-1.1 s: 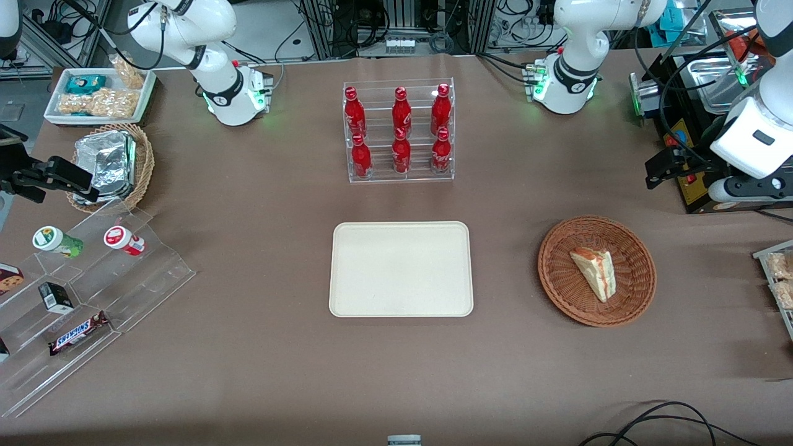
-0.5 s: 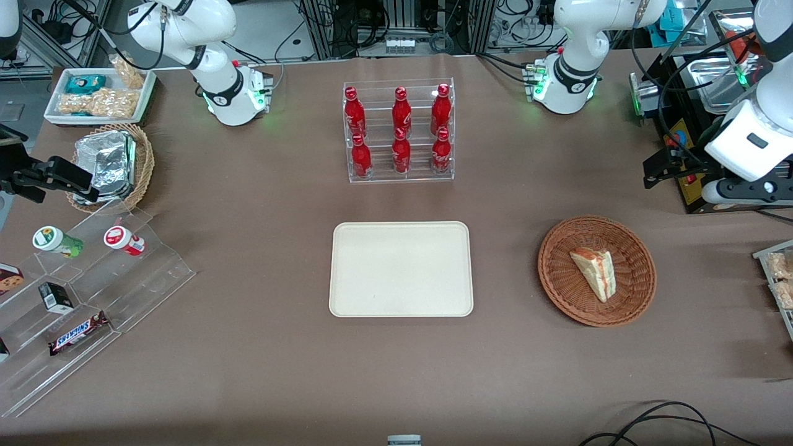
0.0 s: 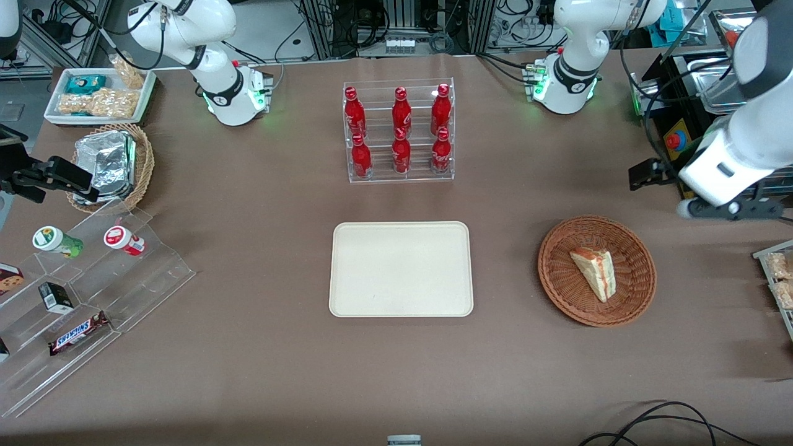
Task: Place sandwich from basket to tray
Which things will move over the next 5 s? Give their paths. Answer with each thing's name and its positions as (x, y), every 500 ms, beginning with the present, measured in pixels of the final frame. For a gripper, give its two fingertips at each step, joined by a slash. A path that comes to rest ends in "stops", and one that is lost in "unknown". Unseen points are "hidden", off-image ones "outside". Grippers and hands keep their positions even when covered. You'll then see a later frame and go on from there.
wedge sandwich: (596, 271) (596, 271) (596, 271) (596, 271) (596, 269) (544, 270) (458, 272) (419, 275) (409, 281) stops
gripper: (633, 185)/(682, 186) (598, 225)/(638, 224) (586, 260)/(614, 242) (592, 270)/(611, 251) (597, 261)/(603, 255) (555, 257)/(559, 254) (457, 262)/(462, 261) (412, 261)/(417, 260) (408, 267)/(415, 266) (404, 256)/(437, 248) (482, 258)/(519, 241)

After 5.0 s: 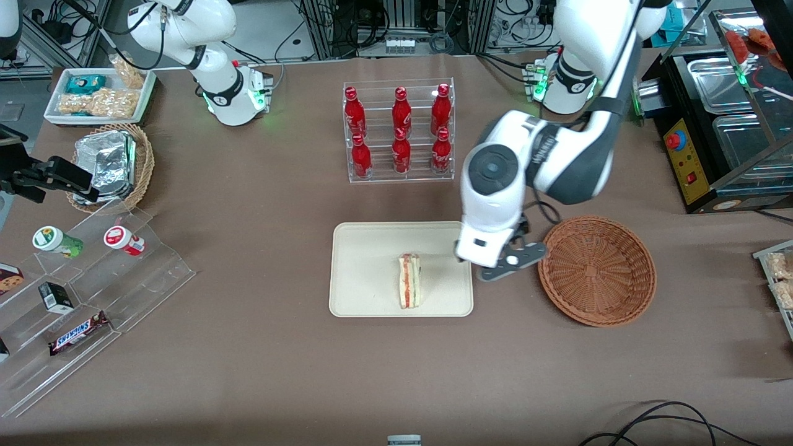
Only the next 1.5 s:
gripper: (474, 258)/(511, 242) (556, 240)/(597, 230) (614, 194)/(661, 187) (623, 195)/(669, 189)

